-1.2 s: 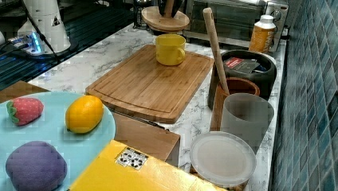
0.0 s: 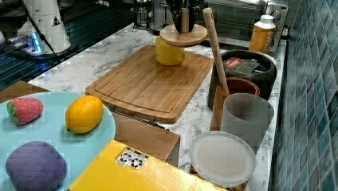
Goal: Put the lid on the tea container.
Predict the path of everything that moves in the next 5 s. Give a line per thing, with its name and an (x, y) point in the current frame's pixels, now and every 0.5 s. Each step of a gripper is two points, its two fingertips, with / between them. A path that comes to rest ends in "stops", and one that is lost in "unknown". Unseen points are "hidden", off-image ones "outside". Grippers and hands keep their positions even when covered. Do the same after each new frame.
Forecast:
round wooden lid with handle: (183, 33) (191, 28) (198, 24) (209, 27) (222, 35) (236, 44) (245, 49) (247, 49) (249, 47) (247, 48) (240, 50)
black robot gripper: (178, 32)/(191, 31) (186, 27)/(198, 26) (194, 22)/(206, 21) (205, 24)/(217, 24) (217, 32)/(230, 32) (230, 41)/(243, 41) (239, 46)/(252, 46) (243, 47)/(256, 47) (246, 44)/(258, 44) (242, 45)/(255, 45) (234, 47)/(249, 47)

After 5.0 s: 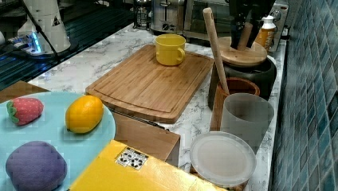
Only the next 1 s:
black robot gripper: (234, 47)/(249, 47) (237, 43)/(260, 40) (240, 40)/(267, 36)

